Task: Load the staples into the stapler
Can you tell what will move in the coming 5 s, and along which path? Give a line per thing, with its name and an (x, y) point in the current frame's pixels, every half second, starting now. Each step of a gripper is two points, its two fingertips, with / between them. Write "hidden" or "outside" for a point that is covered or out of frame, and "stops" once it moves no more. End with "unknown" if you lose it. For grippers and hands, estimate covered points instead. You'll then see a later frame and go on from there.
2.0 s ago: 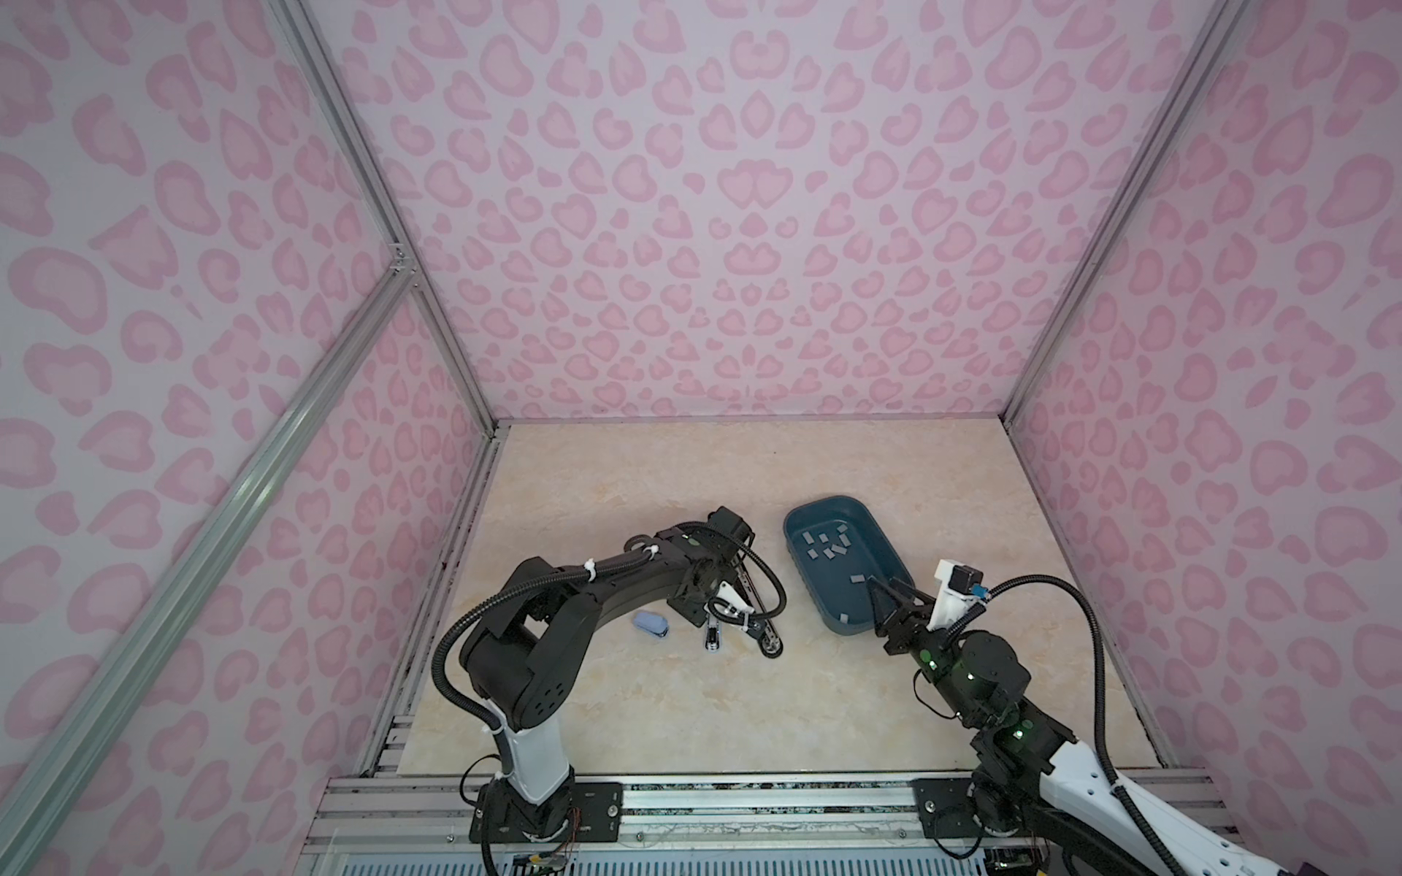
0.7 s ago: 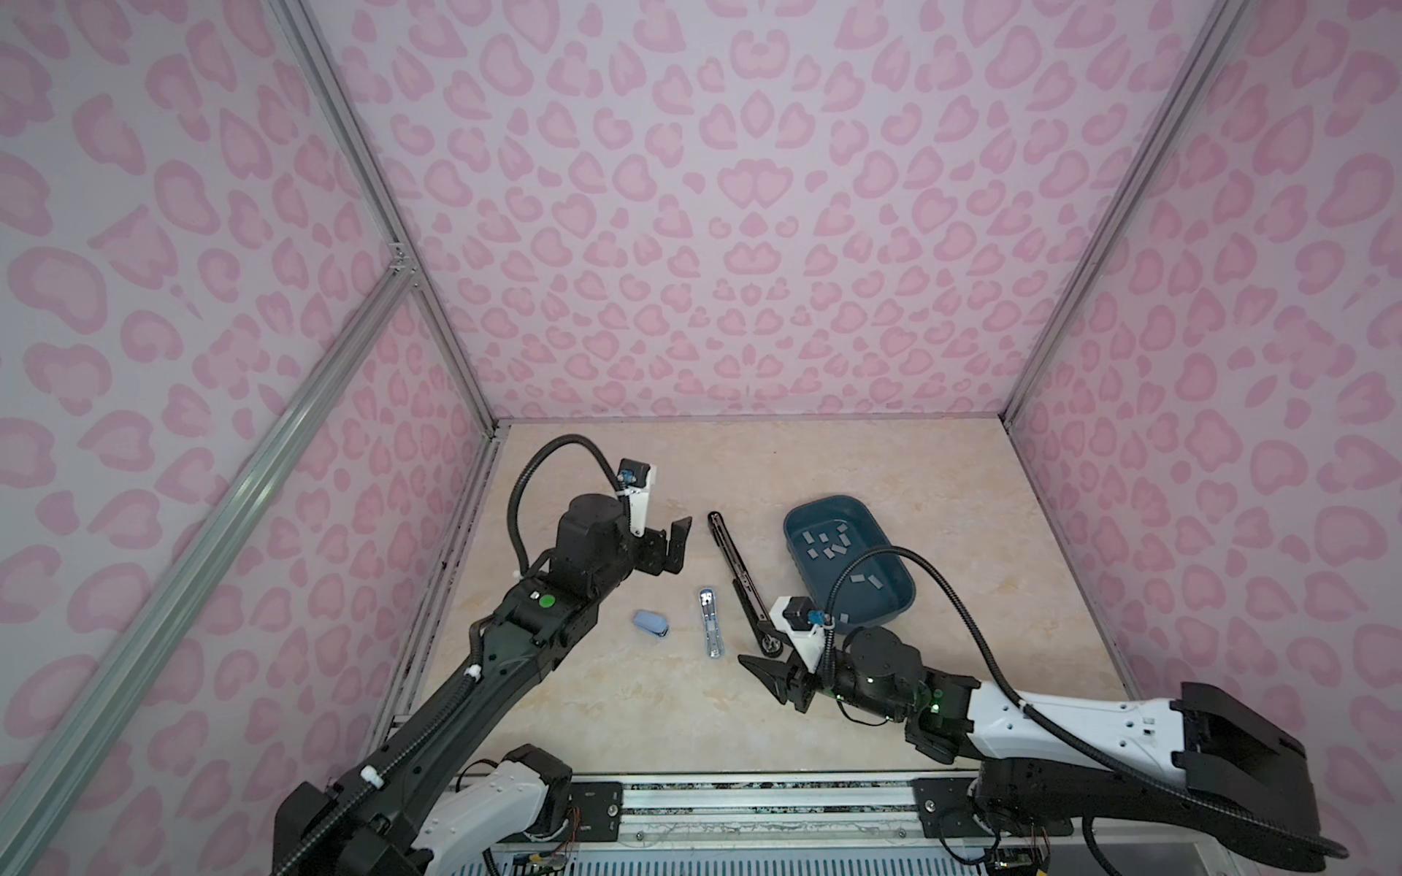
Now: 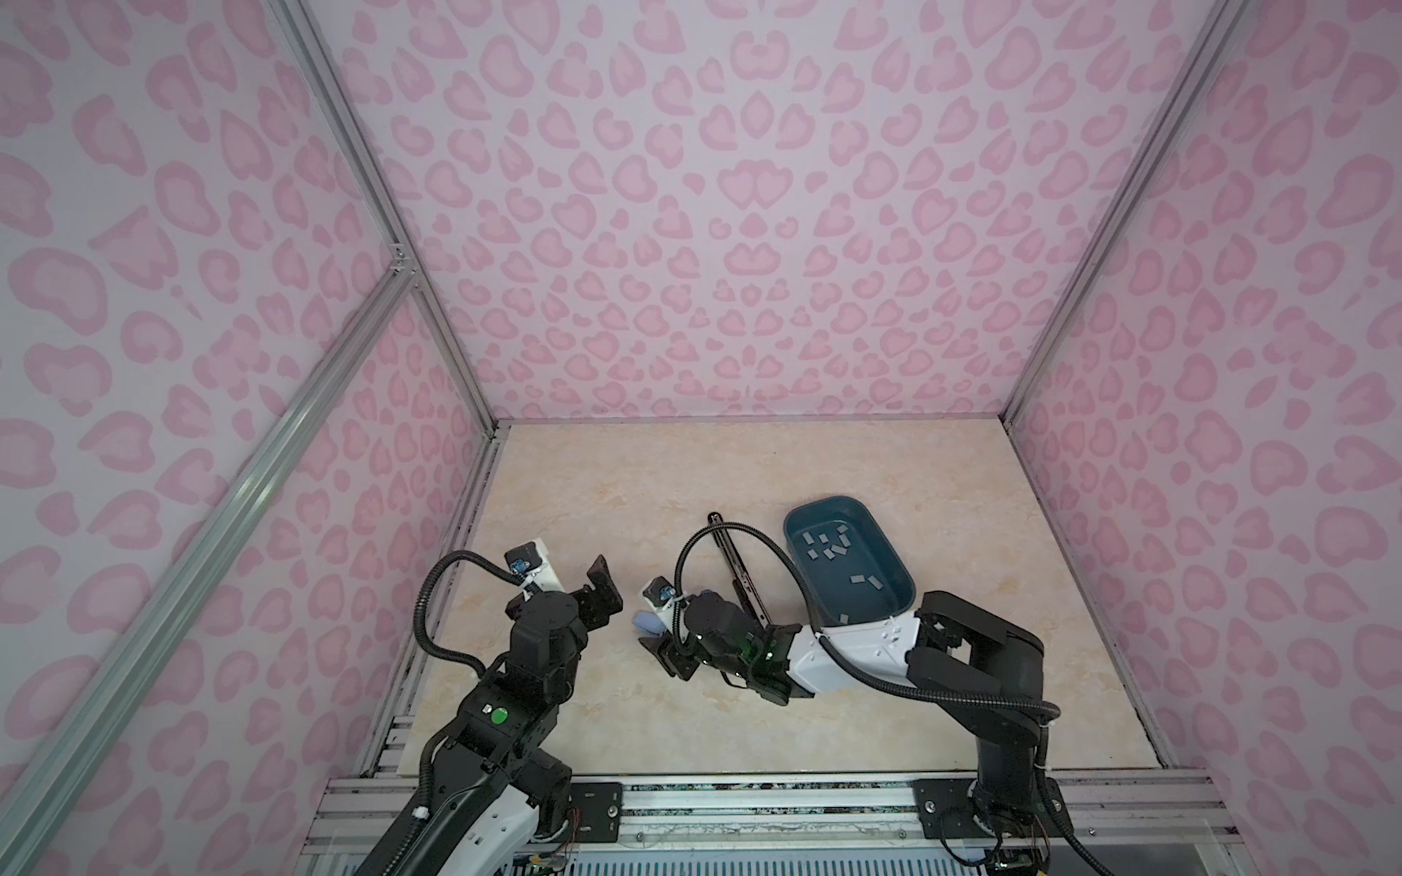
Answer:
small light blue stapler: (651, 624) (646, 632) (668, 659) (708, 699) (729, 718) (727, 714) hidden hidden hidden hidden hidden
robot's left gripper: (546, 578)/(601, 558) (538, 591)/(598, 571) (551, 595)/(610, 581) (646, 600)/(694, 619) (688, 623)/(732, 655) (700, 648)/(747, 675) (713, 683)/(748, 711) (725, 695)/(748, 714) (732, 697)/(746, 709) (729, 698)/(746, 713) (745, 688)/(757, 698)
robot's right gripper: (641, 639)/(663, 610) (635, 633)/(650, 612) (654, 662)/(659, 652) (719, 726)/(723, 715) (738, 725)/(749, 702) (755, 713)/(768, 690) (782, 678)/(798, 661) (793, 672)/(809, 658) (794, 673)/(809, 660) stops

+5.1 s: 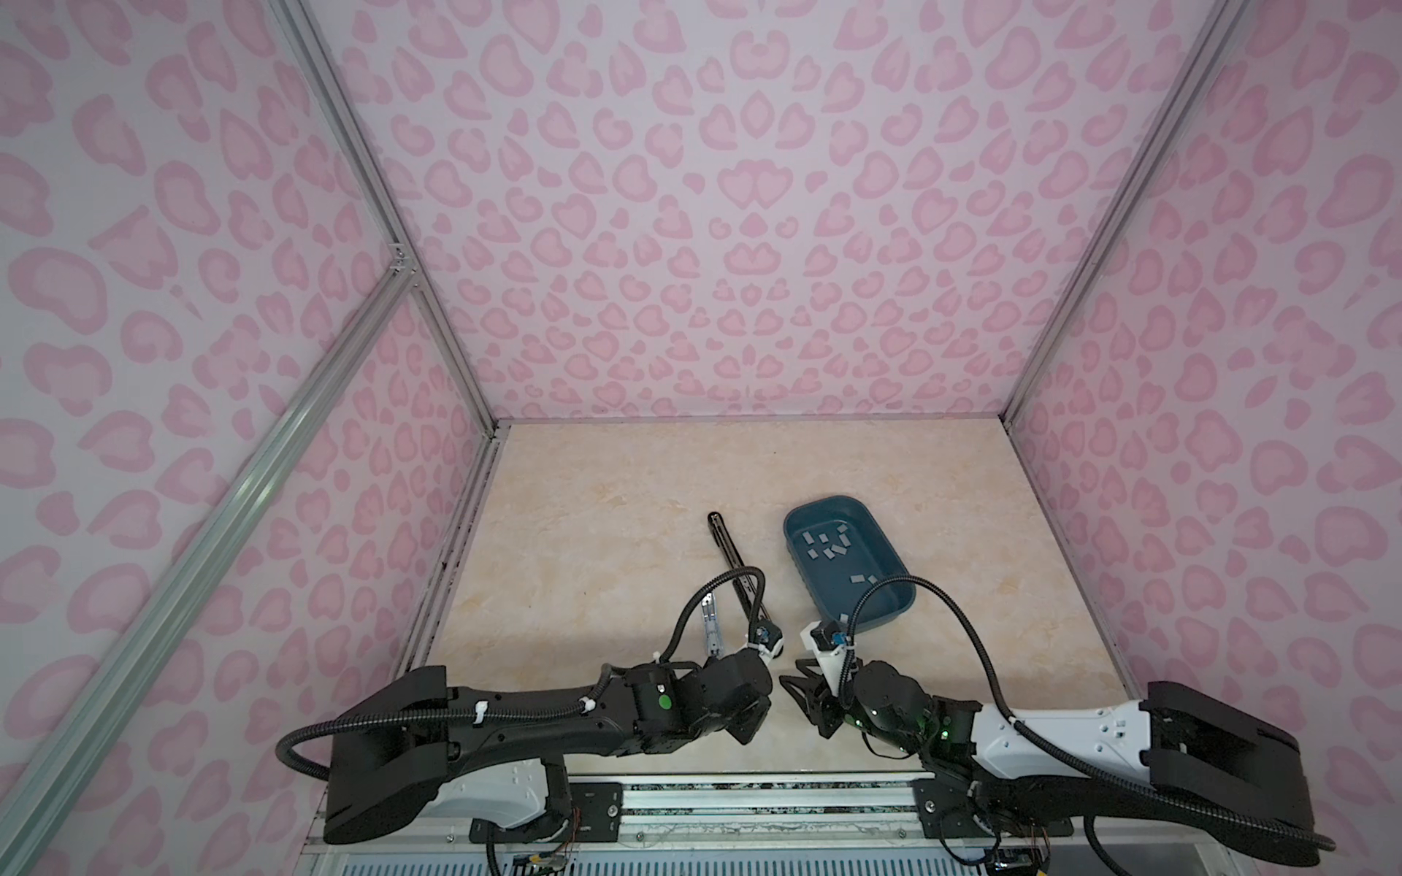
small light blue stapler: hidden hidden (769, 666) (749, 657) (756, 662) (760, 650) (758, 624) (747, 626) (756, 637) stops
robot's left gripper: (755, 681)/(767, 692) (770, 677)/(781, 689) (769, 650)/(781, 661) (750, 645)/(763, 655) (762, 651)/(774, 662) (765, 637)/(777, 649) (762, 611)/(775, 622) (750, 615)/(763, 626) (764, 627)/(775, 640) (762, 619)/(773, 633) (771, 629)/(780, 644)
robot's right gripper: (780, 679)/(795, 666) (770, 671)/(784, 660) (767, 684)/(778, 675) (792, 651)/(796, 648) (788, 641)/(788, 641) (772, 653)/(773, 653) (754, 671)/(755, 670) (770, 675)/(786, 648) (753, 686)/(762, 654) (741, 690)/(747, 664) (753, 679)/(765, 638)

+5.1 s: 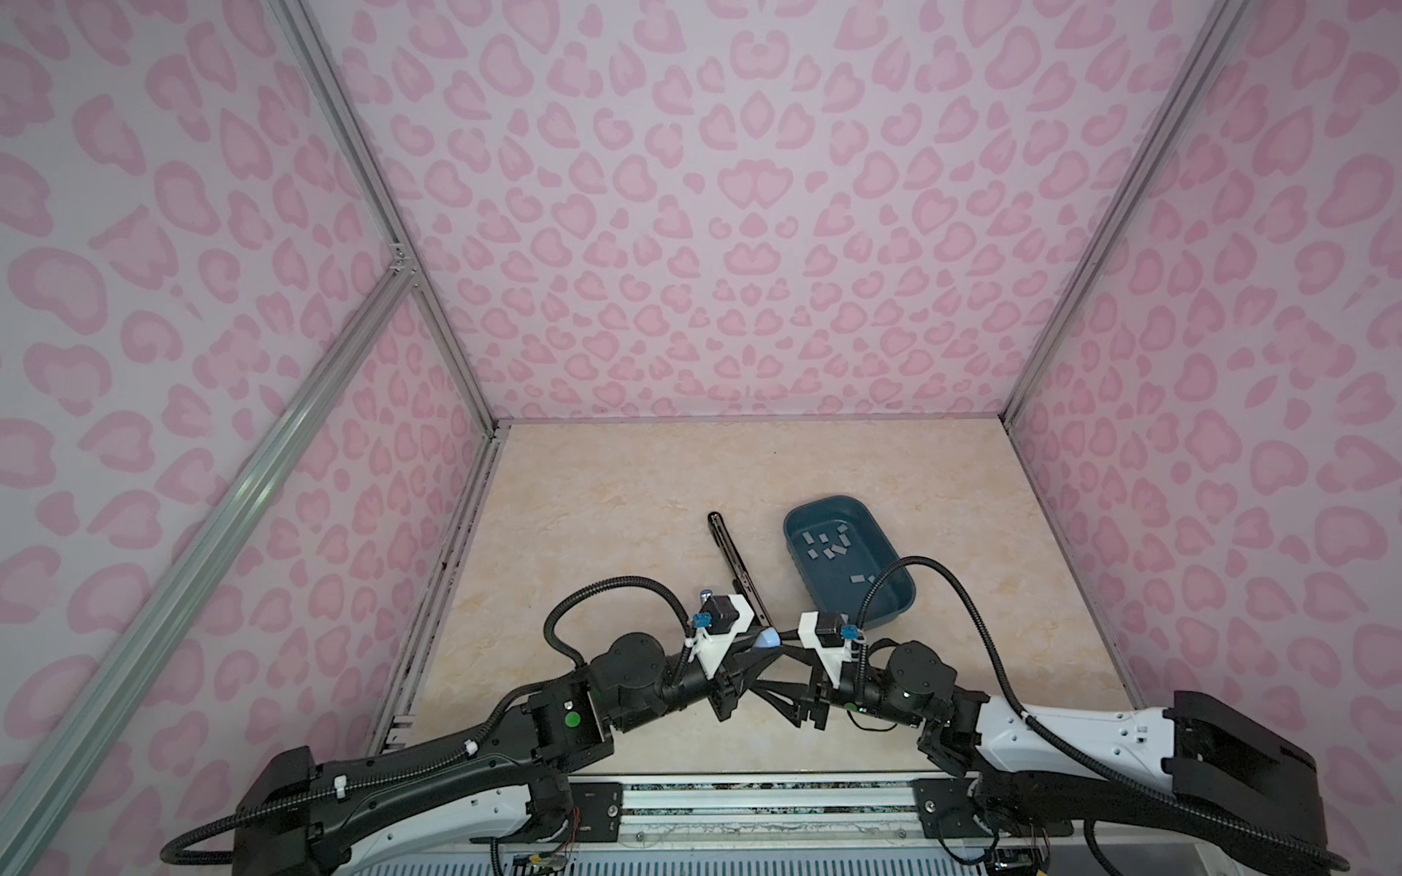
small light blue stapler: (762, 642) (764, 648) (747, 643) (694, 629) hidden hidden hidden hidden hidden hidden (681, 626)
robot's left gripper: (773, 632)/(782, 647) (776, 640)/(784, 656) (752, 617)/(779, 660) (553, 612)/(610, 596) (511, 645)/(571, 616) (500, 654)/(558, 619) (499, 656)/(556, 621) (499, 656)/(556, 621) (499, 656)/(556, 621) (499, 656)/(556, 621) (551, 637)/(611, 623)
robot's right gripper: (748, 683)/(759, 643) (739, 687)/(742, 666) (728, 666)/(731, 653) (669, 637)/(679, 629) (658, 633)/(669, 627) (681, 637)/(692, 631) (675, 644)/(697, 632) (667, 639)/(693, 625) (675, 643)/(694, 633) (672, 644)/(690, 634) (759, 564)/(781, 559)

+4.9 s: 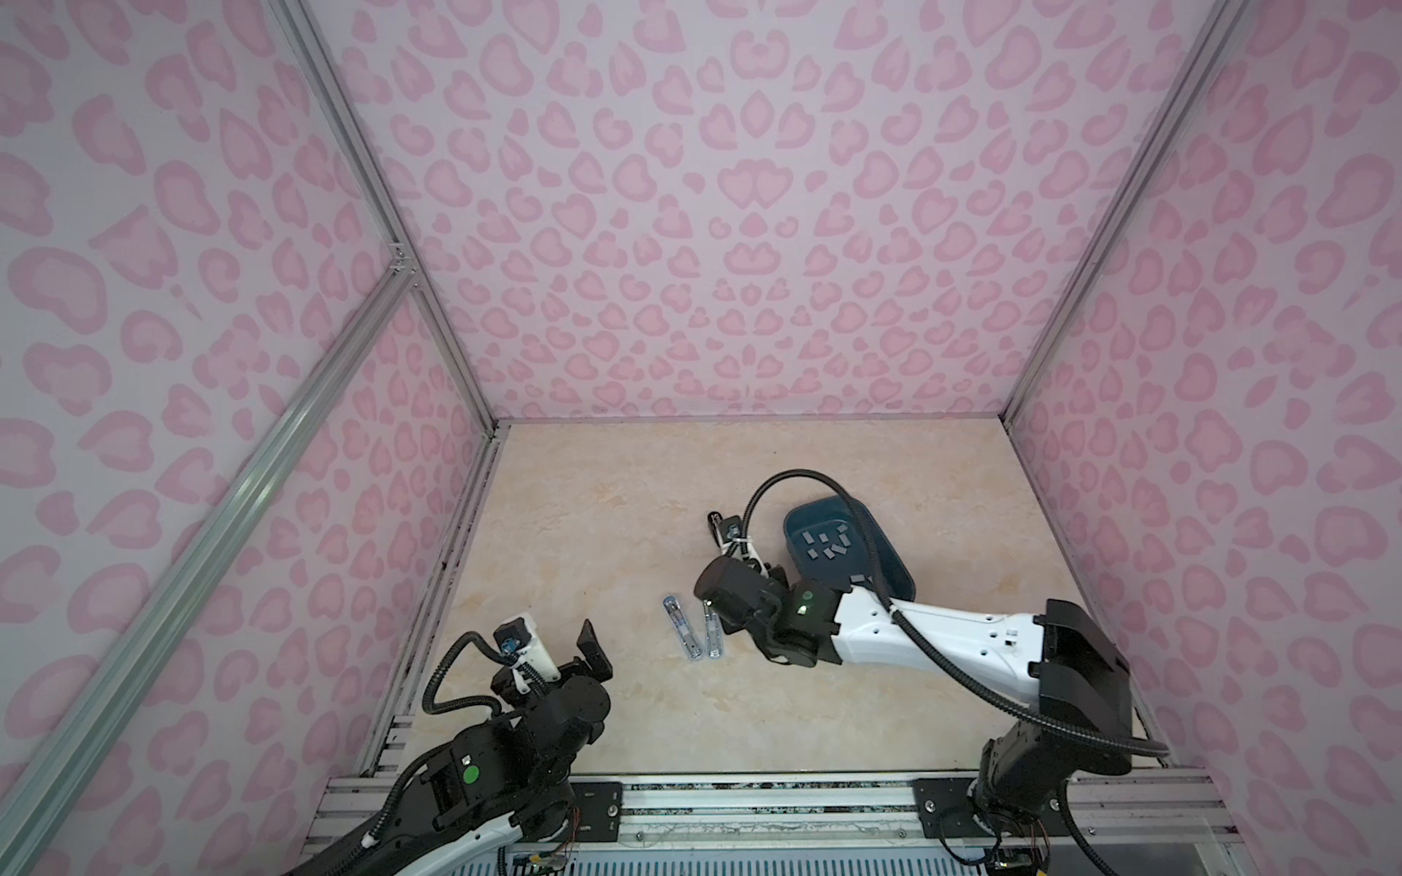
robot's left gripper: (529, 646)/(589, 622) (563, 602)/(625, 595) (551, 593)/(607, 578) (565, 584)/(620, 573) (563, 583)/(618, 571) (563, 583)/(618, 571) (563, 583)/(619, 572) (563, 584)/(619, 572) (565, 584)/(620, 573) (580, 581)/(633, 572) (585, 591)/(635, 578)
robot's right gripper: (728, 581)/(749, 573) (834, 518)/(853, 517) (834, 525)/(851, 521) (832, 529)/(845, 526) (835, 539)/(849, 536) (837, 540)/(850, 538) (837, 536)/(845, 534) (837, 538)/(847, 536) (839, 539)/(846, 538) (845, 524)/(852, 523) (808, 549)/(816, 547)

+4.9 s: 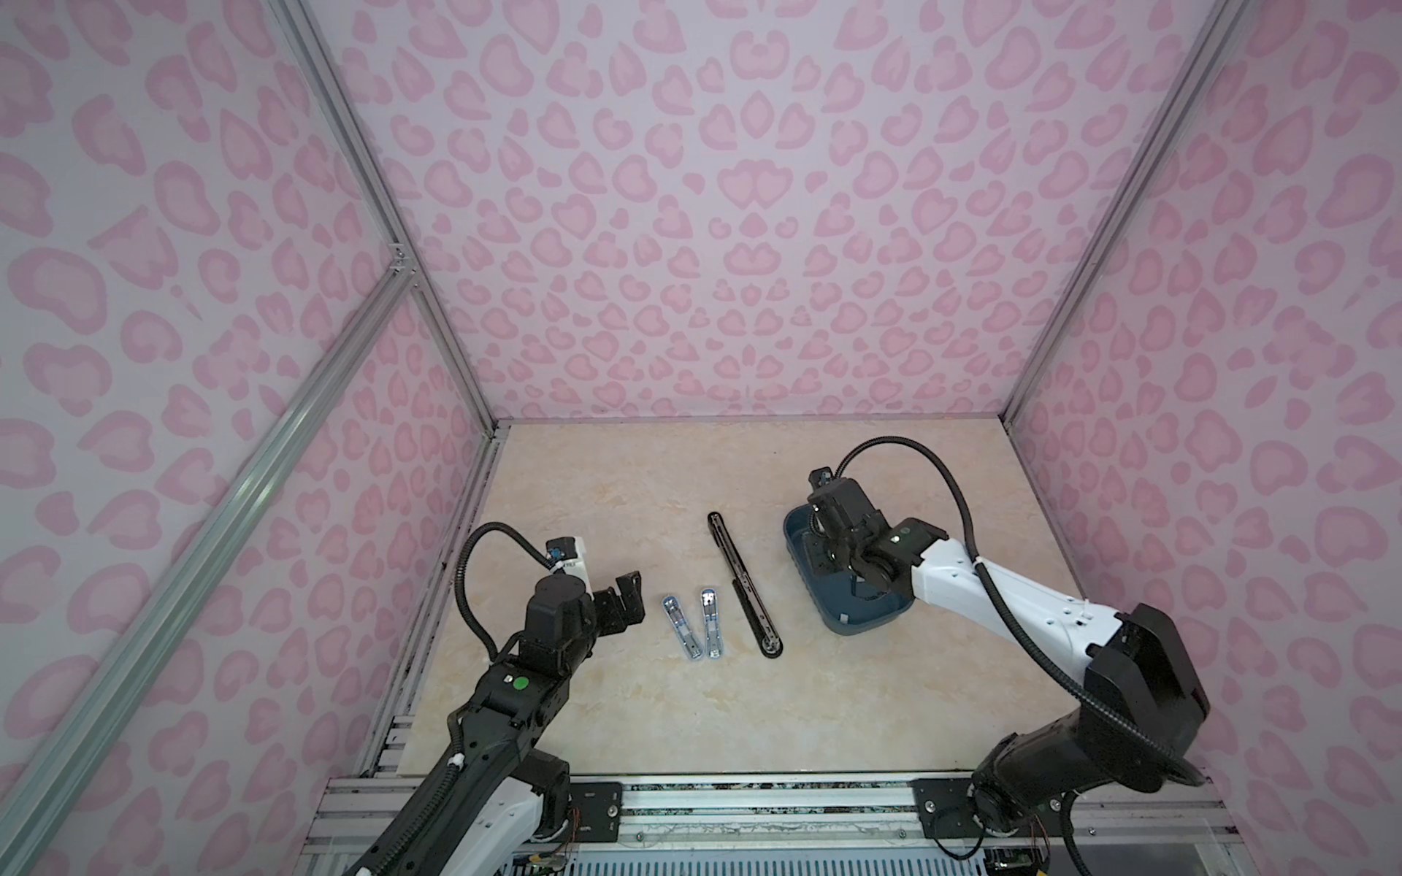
robot's left gripper: (585, 585)/(637, 575) (594, 598)/(629, 575) (634, 598)/(671, 588) (644, 586)/(682, 582) stops
robot's right gripper: (819, 540)/(826, 538) (771, 584)/(777, 581) (762, 610)/(767, 608) stops

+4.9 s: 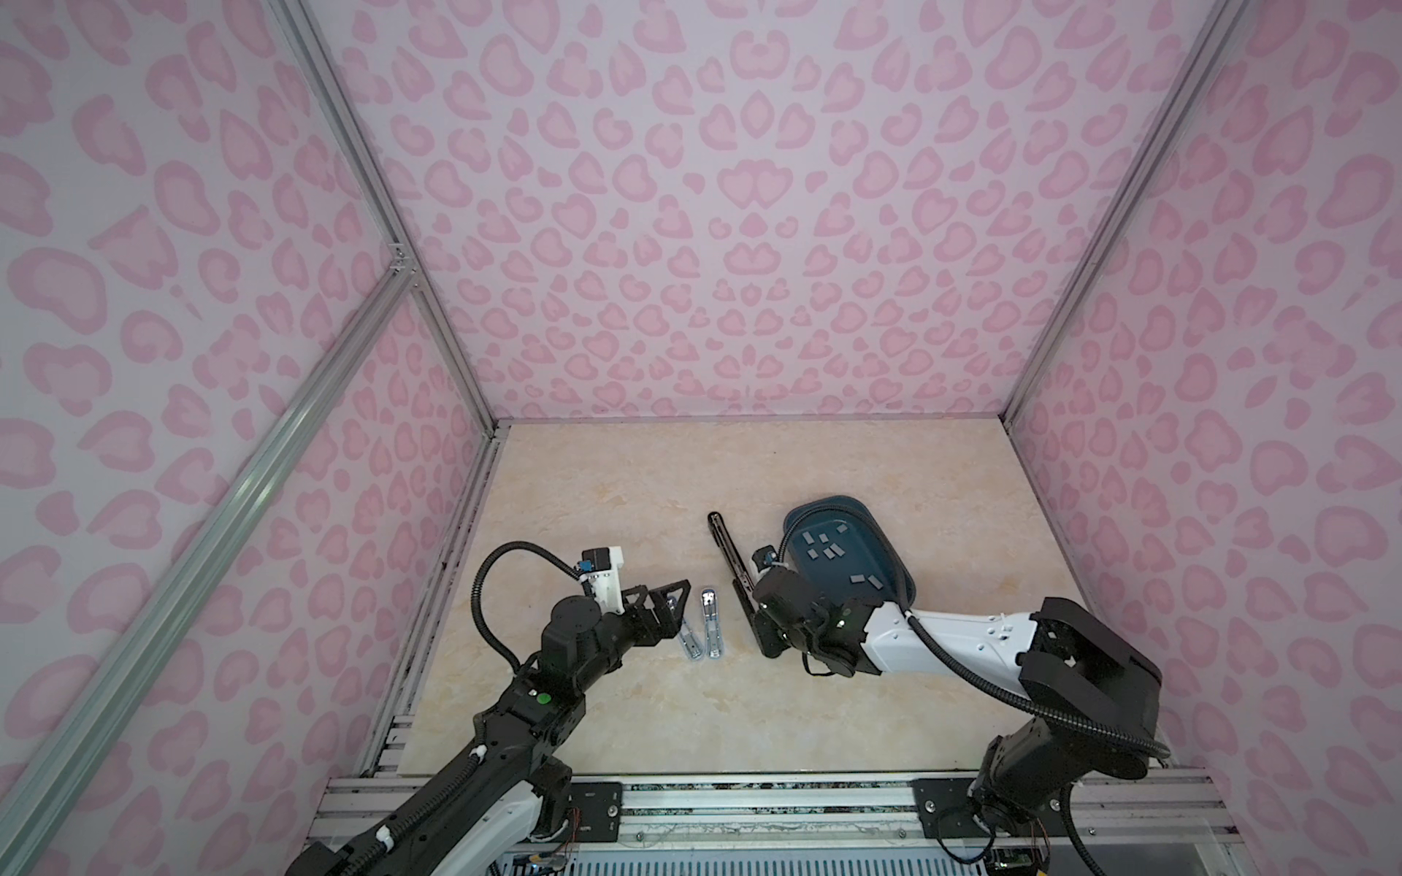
robot's left gripper: (648, 588)/(688, 585) (648, 588)/(688, 585) (648, 587)/(688, 583) (648, 586)/(687, 583) (648, 586)/(687, 583) (647, 585)/(687, 582) (640, 579)/(685, 578) (670, 576)/(718, 583) stops
robot's right gripper: (760, 614)/(764, 612) (762, 616)/(766, 614) (766, 624)/(770, 622) (772, 634)/(778, 631) (771, 637)/(781, 631) (771, 631)/(787, 623) (836, 515)/(863, 514) (832, 541)/(851, 537) stops

